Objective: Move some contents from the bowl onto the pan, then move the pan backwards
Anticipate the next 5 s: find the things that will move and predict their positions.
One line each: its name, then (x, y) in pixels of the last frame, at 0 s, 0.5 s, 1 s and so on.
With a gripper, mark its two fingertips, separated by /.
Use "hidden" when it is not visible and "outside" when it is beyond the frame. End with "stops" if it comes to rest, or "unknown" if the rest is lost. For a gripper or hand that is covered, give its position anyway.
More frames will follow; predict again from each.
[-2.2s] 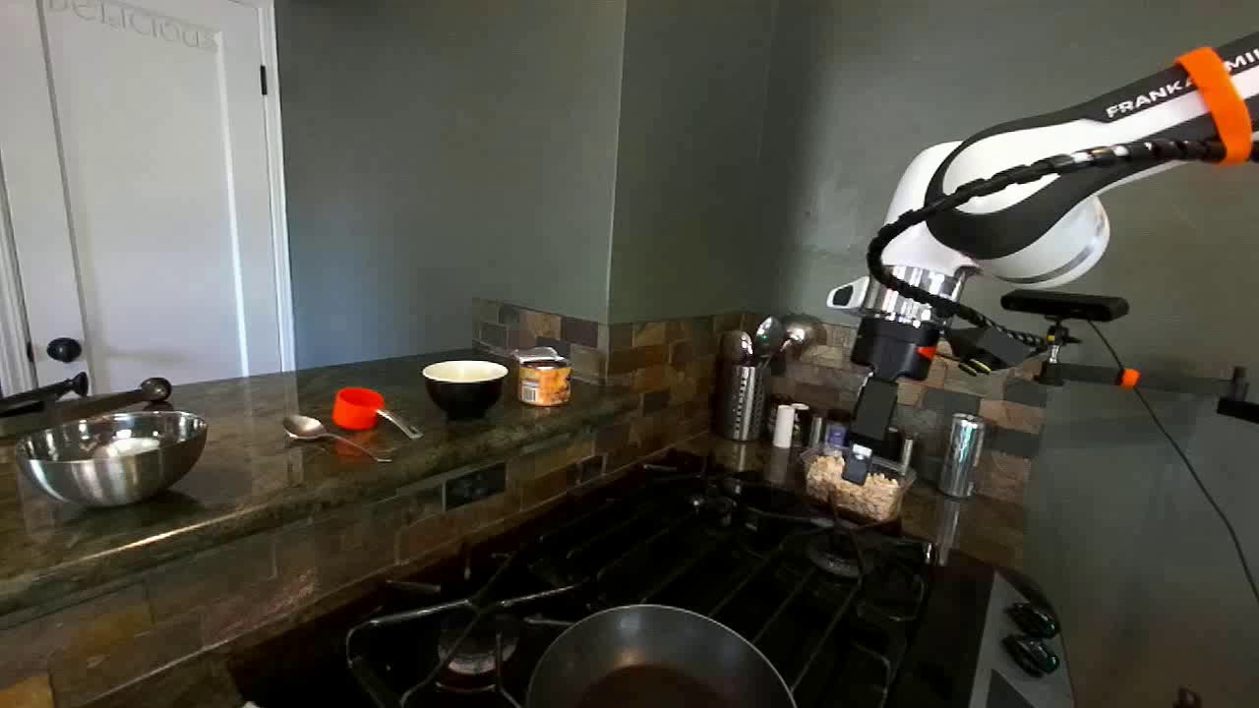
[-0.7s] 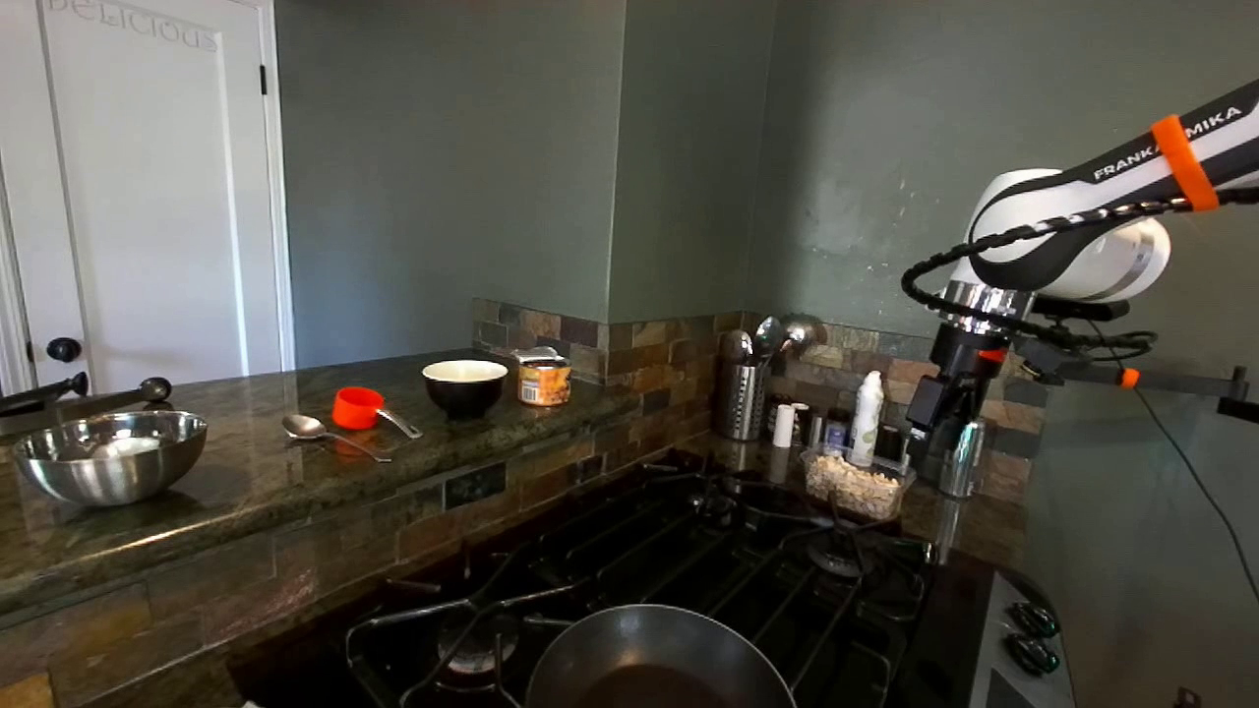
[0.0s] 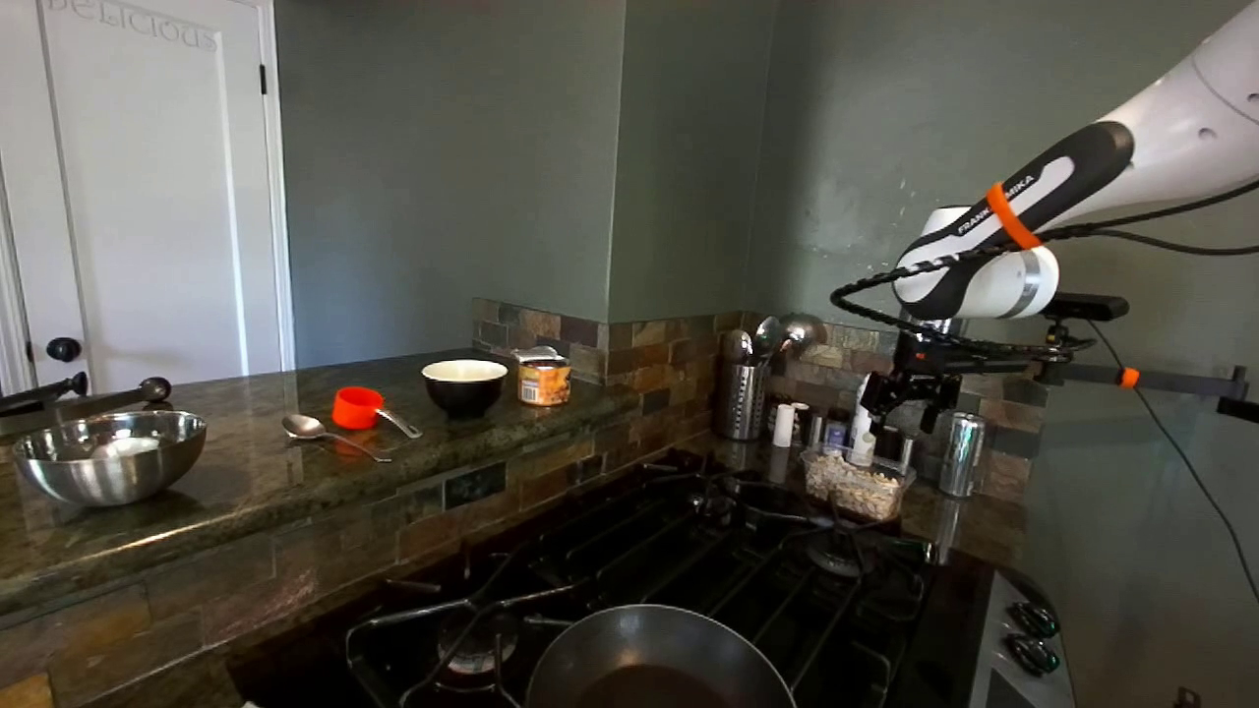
white seeds: (850, 476) (850, 476) (850, 476) (850, 476) (850, 476) (850, 476) (849, 476) (847, 474) (845, 463) (844, 448) (819, 434)
gripper: (924, 432)/(878, 436) (905, 443)/(859, 442) (890, 453)/(845, 450) (874, 464)/(831, 460) (867, 479)/(829, 475) (855, 479)/(840, 477) (853, 479)/(841, 478) (850, 478)/(841, 477) (848, 466)/(839, 465) (850, 452)/(842, 450) (839, 428)/(831, 428)

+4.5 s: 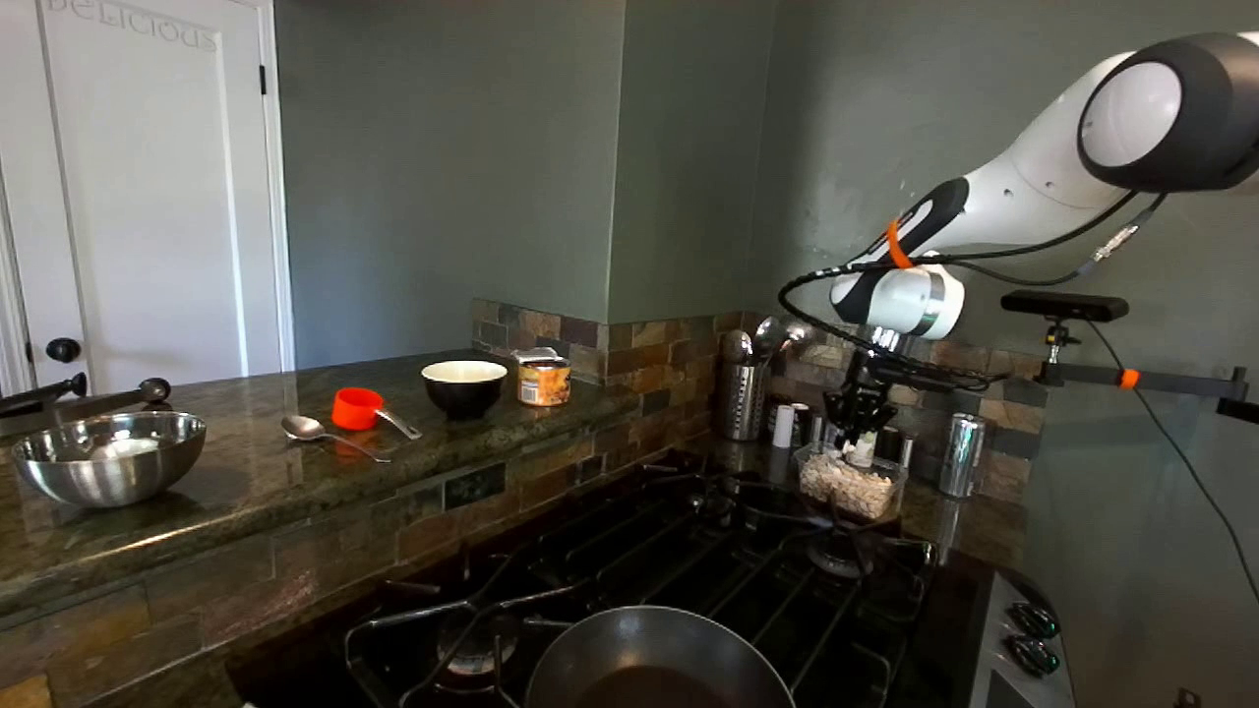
white seeds: (844, 446) (817, 433) (791, 419) (755, 457) (744, 471) (740, 481) (743, 497) (726, 514) (660, 546) (632, 577) (635, 652)
gripper: (850, 450)/(842, 449) (837, 426)/(829, 426) (794, 423)/(788, 425) (750, 458)/(745, 463) (730, 477)/(726, 483) (730, 477)/(727, 483) (744, 501)/(743, 509) (711, 501)/(714, 511) (646, 535)/(655, 546) (634, 586)/(646, 597) (612, 579)/(648, 610)

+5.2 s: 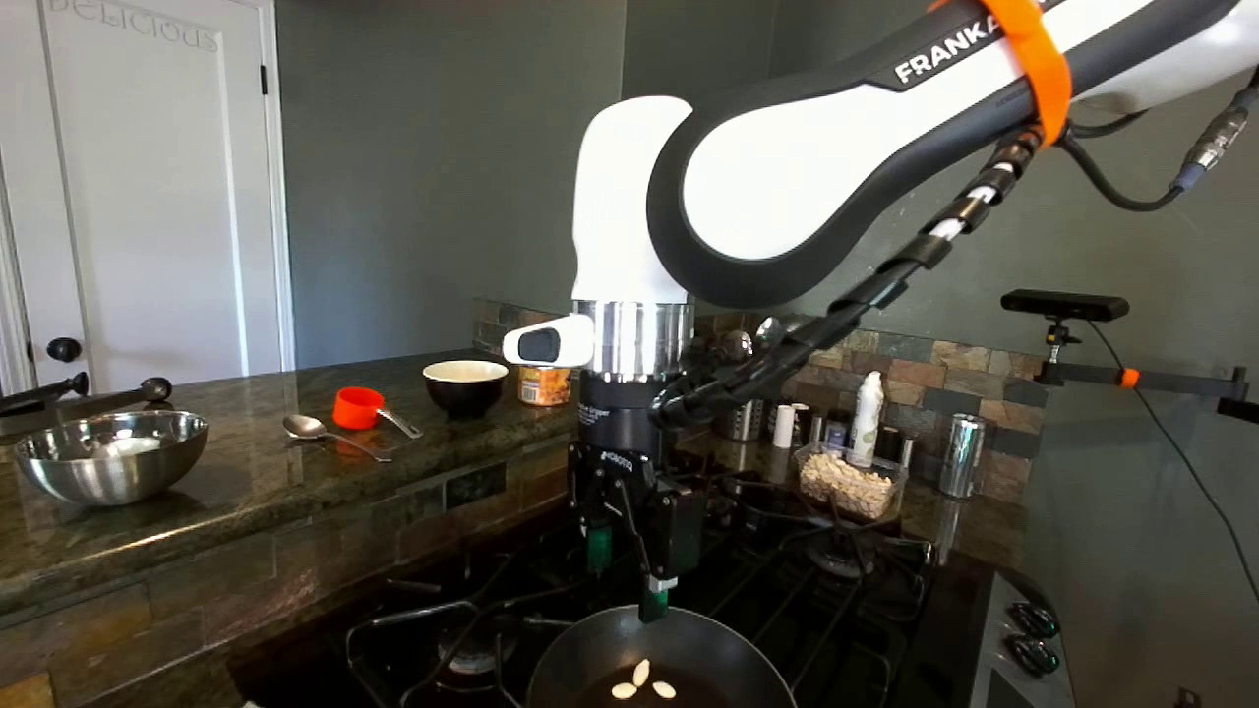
gripper: (601, 570)/(652, 613) (594, 562)/(659, 616) (593, 532)/(651, 582) (638, 450)/(695, 486) (677, 386)/(745, 407) (675, 385)/(743, 406) (639, 463)/(684, 497) (602, 528)/(640, 576) (593, 572)/(632, 631) (592, 590)/(612, 626) (596, 606)/(600, 613)

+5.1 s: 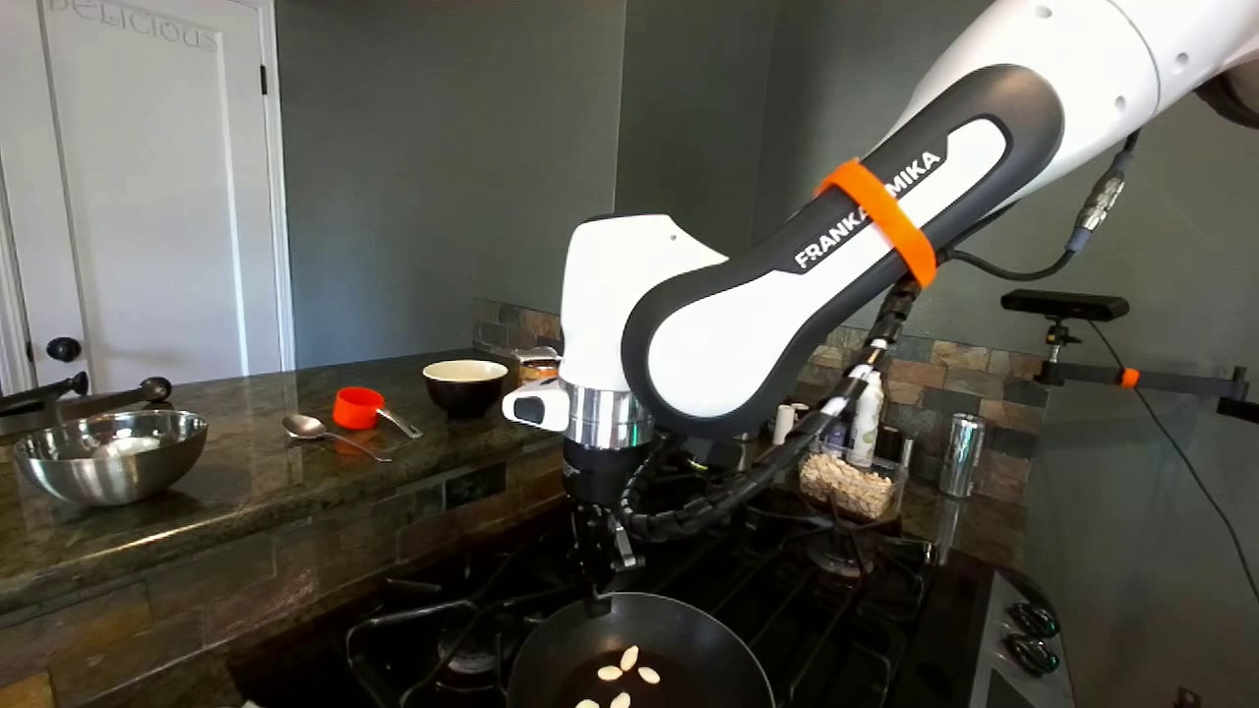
white seeds: (618, 686) (609, 654) (596, 633) (569, 613) (541, 603) (533, 601) stops
black frying pan: (641, 694) (629, 665) (612, 641) (582, 622) (548, 608) (537, 605) (530, 604) stops
gripper: (595, 605)/(599, 611) (592, 571)/(595, 576) (589, 555)/(591, 559) (574, 538)/(575, 542) (554, 531)/(554, 535) (545, 529)/(544, 533) (544, 536)/(541, 544) (543, 523)/(533, 552) (536, 463)/(513, 498) (563, 433)/(517, 458) (568, 413)/(511, 438)

